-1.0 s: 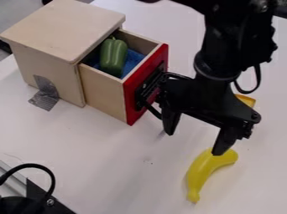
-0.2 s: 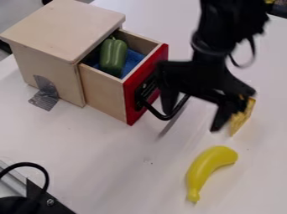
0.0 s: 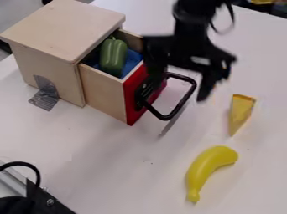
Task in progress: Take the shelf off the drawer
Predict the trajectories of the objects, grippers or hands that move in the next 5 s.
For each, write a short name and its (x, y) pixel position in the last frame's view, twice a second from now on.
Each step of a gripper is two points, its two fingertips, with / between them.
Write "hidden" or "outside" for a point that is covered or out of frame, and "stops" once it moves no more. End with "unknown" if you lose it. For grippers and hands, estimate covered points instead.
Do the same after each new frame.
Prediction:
wooden drawer with red front: (121, 75) (121, 75) (121, 75) (121, 75) (121, 75) (122, 75) (122, 75) (123, 76) (123, 76) (123, 76) (139, 82)
green bell pepper: (113, 56) (113, 56) (113, 56) (113, 57) (113, 58) (113, 58) (113, 58) (113, 58) (113, 58) (113, 58) (129, 63)
blue cloth: (117, 62) (117, 62) (117, 62) (117, 62) (117, 62) (117, 62) (118, 63) (118, 63) (118, 63) (118, 63) (134, 69)
black robot gripper: (155, 84)/(200, 101) (124, 51)/(165, 61) (106, 47)/(142, 56) (104, 55)/(138, 63) (102, 62)/(135, 70) (113, 64)/(146, 73) (132, 63)/(168, 74) (150, 66)/(186, 79) (160, 88)/(188, 99) (170, 110)/(189, 118) (191, 122)/(205, 128)

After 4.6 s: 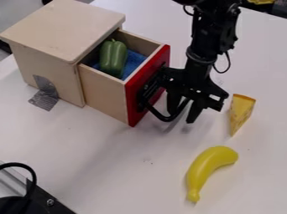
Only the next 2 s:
wooden drawer with red front: (123, 76) (143, 83) (157, 88) (160, 90) (161, 90)
green bell pepper: (113, 58) (133, 64) (146, 68) (150, 69) (151, 69)
blue cloth: (118, 63) (138, 70) (152, 75) (155, 77) (156, 77)
black robot gripper: (172, 115)/(190, 122) (196, 123)/(209, 129) (210, 126)/(225, 133) (207, 120)/(236, 135) (203, 92)/(246, 111)

